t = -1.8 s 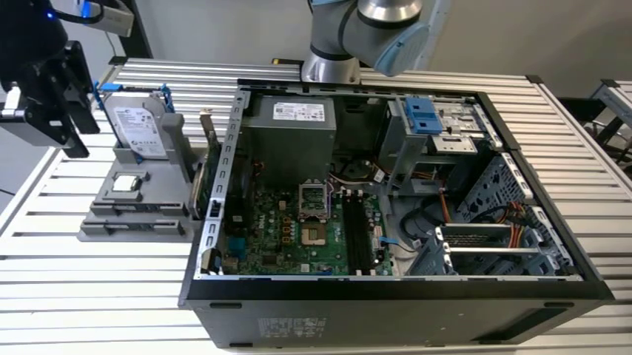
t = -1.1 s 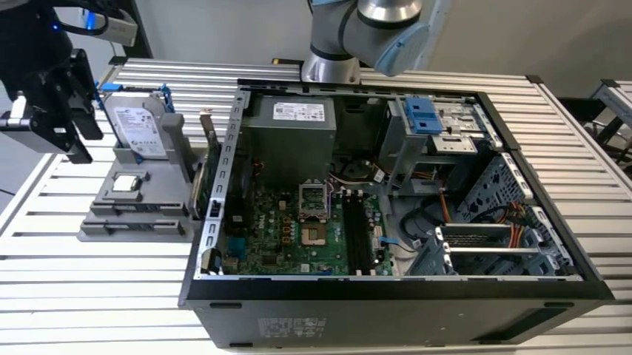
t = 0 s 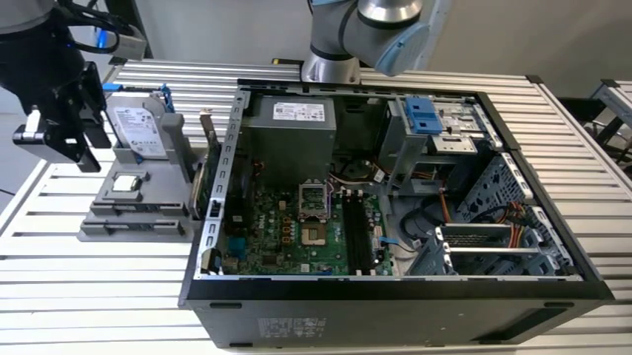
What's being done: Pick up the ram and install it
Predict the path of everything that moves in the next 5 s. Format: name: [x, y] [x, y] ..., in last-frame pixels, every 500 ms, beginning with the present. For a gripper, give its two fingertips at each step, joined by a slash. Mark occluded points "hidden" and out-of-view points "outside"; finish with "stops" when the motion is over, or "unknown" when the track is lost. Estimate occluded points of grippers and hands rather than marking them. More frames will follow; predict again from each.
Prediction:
gripper: [104, 128]/[82, 178] [107, 132]/[85, 182] [108, 135]/[88, 185] [110, 139]/[90, 189] [112, 143]/[92, 192] [113, 145]/[94, 194] [114, 146]/[94, 195] [116, 149]/[97, 198] [118, 153]/[99, 202] [120, 157]/[102, 205] [122, 160]/[104, 209]

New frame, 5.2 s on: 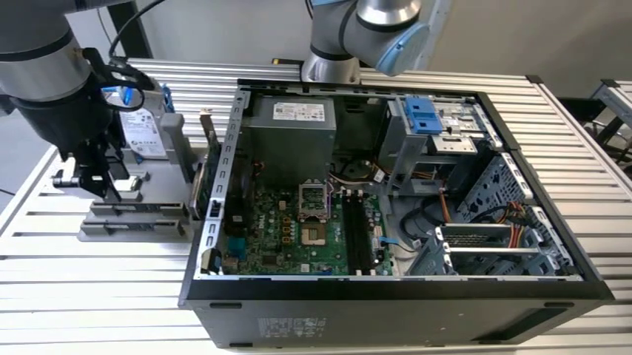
gripper: [122, 162]/[104, 210] [123, 165]/[106, 214] [125, 169]/[108, 217] [125, 173]/[109, 221] [127, 176]/[111, 224] [129, 179]/[113, 227] [129, 183]/[113, 231] [130, 187]/[115, 235] [132, 191]/[117, 239] [134, 195]/[119, 243] [135, 199]/[120, 247]

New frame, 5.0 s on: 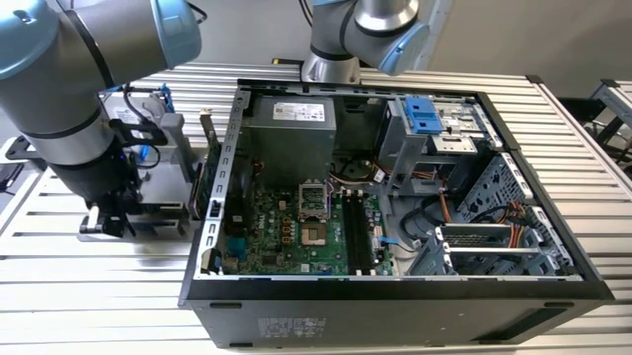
gripper: [135, 199]/[120, 247] [136, 200]/[121, 248] [136, 200]/[121, 248] [135, 199]/[120, 247] [135, 199]/[120, 248] [134, 200]/[120, 248] [134, 200]/[120, 248] [134, 200]/[120, 248] [130, 227]/[130, 227] stops

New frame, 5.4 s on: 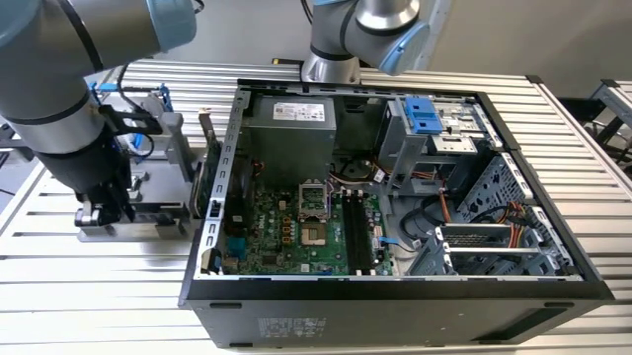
RAM stick: [126, 219] [122, 212] [119, 206] [116, 202] [110, 193] [105, 184] [97, 174] [88, 161] [79, 150] [75, 144] [73, 142]
gripper: [125, 219]/[125, 219] [120, 211]/[120, 211] [118, 207]/[118, 207] [115, 203]/[115, 203] [110, 195]/[110, 195] [103, 184]/[103, 184] [96, 173]/[96, 173] [88, 160]/[88, 160] [81, 148]/[81, 148] [77, 142]/[77, 142] [76, 140]/[76, 140]

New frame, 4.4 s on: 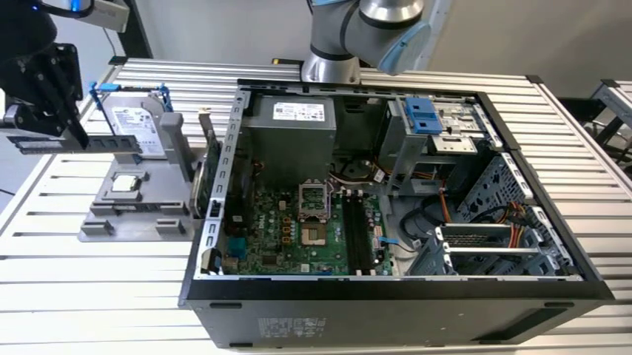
RAM stick: [75, 145] [74, 142] [73, 141] [73, 141] [73, 141] [74, 141] [76, 141] [87, 141] [101, 141] [115, 141] [128, 141]
gripper: [77, 143]/[77, 143] [76, 141]/[76, 141] [76, 140]/[76, 140] [76, 140]/[76, 140] [77, 140]/[77, 140] [77, 140]/[77, 140] [79, 140]/[79, 140] [92, 140]/[92, 140] [105, 140]/[105, 140] [119, 141]/[119, 141] [132, 141]/[132, 141]

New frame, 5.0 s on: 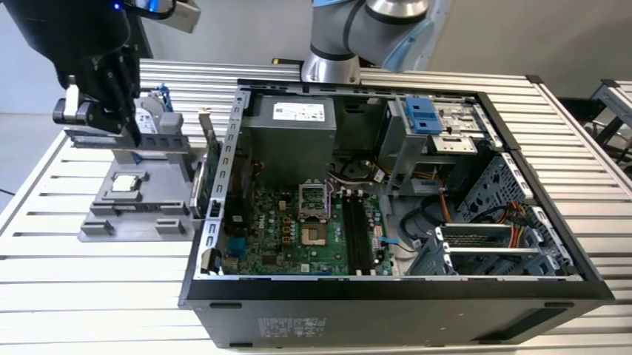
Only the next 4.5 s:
RAM stick: [128, 141] [137, 141] [145, 142] [153, 142] [161, 142] [167, 143] [174, 143] [190, 143] [205, 143] [219, 144]
gripper: [132, 141]/[132, 141] [145, 141]/[145, 141] [155, 142]/[155, 142] [159, 142]/[159, 142] [160, 142]/[160, 142] [167, 142]/[167, 142] [180, 142]/[180, 142] [195, 143]/[195, 143] [211, 143]/[211, 143] [227, 143]/[227, 143]

